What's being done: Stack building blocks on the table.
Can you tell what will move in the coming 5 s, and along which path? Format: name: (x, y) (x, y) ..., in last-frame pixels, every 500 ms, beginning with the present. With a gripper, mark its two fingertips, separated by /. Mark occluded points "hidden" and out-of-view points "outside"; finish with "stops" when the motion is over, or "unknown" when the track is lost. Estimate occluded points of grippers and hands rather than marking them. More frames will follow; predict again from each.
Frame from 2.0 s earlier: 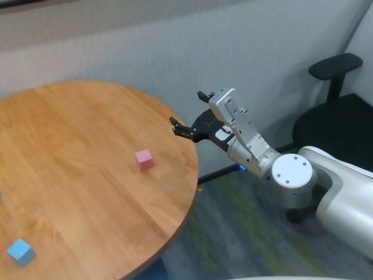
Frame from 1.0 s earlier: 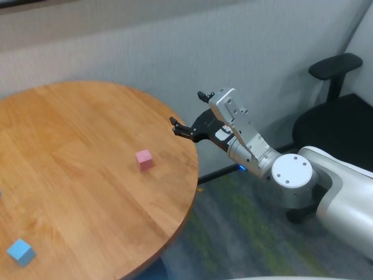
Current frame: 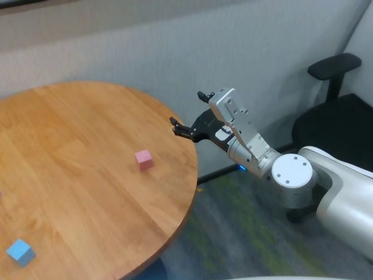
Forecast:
left gripper: outside outside (0, 225)/(13, 247) (0, 225)/(23, 249) (0, 229)/(34, 255) (5, 232)/(40, 258) (7, 232)/(41, 257) (7, 233)/(40, 257) (6, 233)/(40, 257) (6, 234)/(39, 256) (9, 236)/(36, 255)

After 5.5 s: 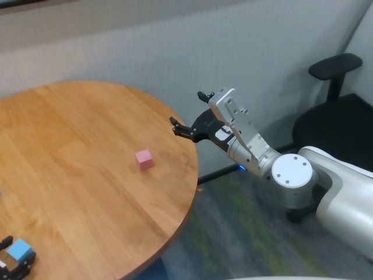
blue cube block: (21, 253) (23, 224) (26, 195) (33, 166) (48, 150) (62, 154) (65, 157) (63, 158) (62, 161) (59, 162) (58, 163)
left gripper: (11, 237)/(33, 254) (14, 211)/(36, 225) (17, 184)/(39, 196) (25, 157)/(46, 167) (41, 141)/(60, 150) (54, 146)/(73, 154) (57, 149)/(75, 156) (55, 150)/(73, 157) (54, 153)/(72, 160) (51, 154)/(69, 161) (45, 144)/(71, 156)

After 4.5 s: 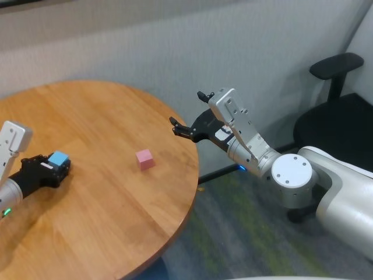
left gripper: (51, 154)/(69, 161) (45, 144)/(71, 156) (13, 149)/(46, 167) (0, 165)/(29, 183) (0, 163)/(31, 181) stops
right gripper: (171, 118)/(199, 93) (171, 118)/(199, 93) (171, 118)/(199, 93) (170, 119)/(198, 94) (166, 123)/(195, 101) (156, 131)/(187, 114) (140, 147)/(170, 129) (133, 157)/(162, 139) (129, 160)/(158, 144) (126, 161)/(156, 145) (124, 161)/(153, 145)

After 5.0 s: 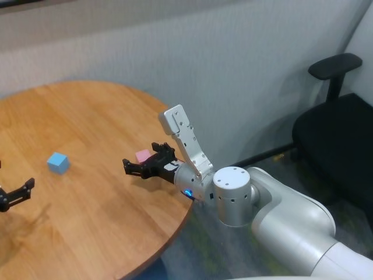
pink cube block: (144, 160) (144, 160) (144, 160) (144, 160) (143, 160) (139, 159) (122, 128) (103, 133) (84, 138) (64, 143) (57, 149)
right gripper: (124, 161)/(153, 145) (123, 164)/(152, 148) (122, 162)/(152, 146) (125, 162)/(149, 148) (130, 160)/(147, 151) (127, 158)/(143, 150) (110, 131)/(124, 118) (91, 136)/(104, 123) (71, 141)/(83, 129) (51, 146)/(62, 134) (44, 153)/(56, 139)

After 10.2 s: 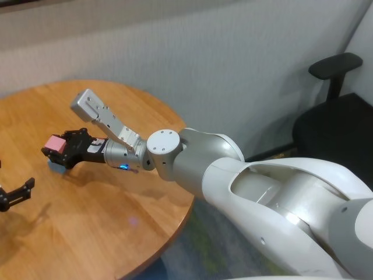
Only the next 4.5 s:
pink cube block: (55, 146) (55, 146) (55, 146) (57, 145) (59, 144) (48, 143) (51, 140) (47, 139) (49, 144) (51, 150)
right gripper: (43, 150)/(54, 136) (43, 150)/(54, 136) (43, 150)/(54, 136) (45, 149)/(56, 135) (47, 148)/(58, 134) (36, 146)/(47, 132) (38, 142)/(50, 129) (33, 141)/(47, 128) (36, 146)/(49, 133) (39, 152)/(52, 139)

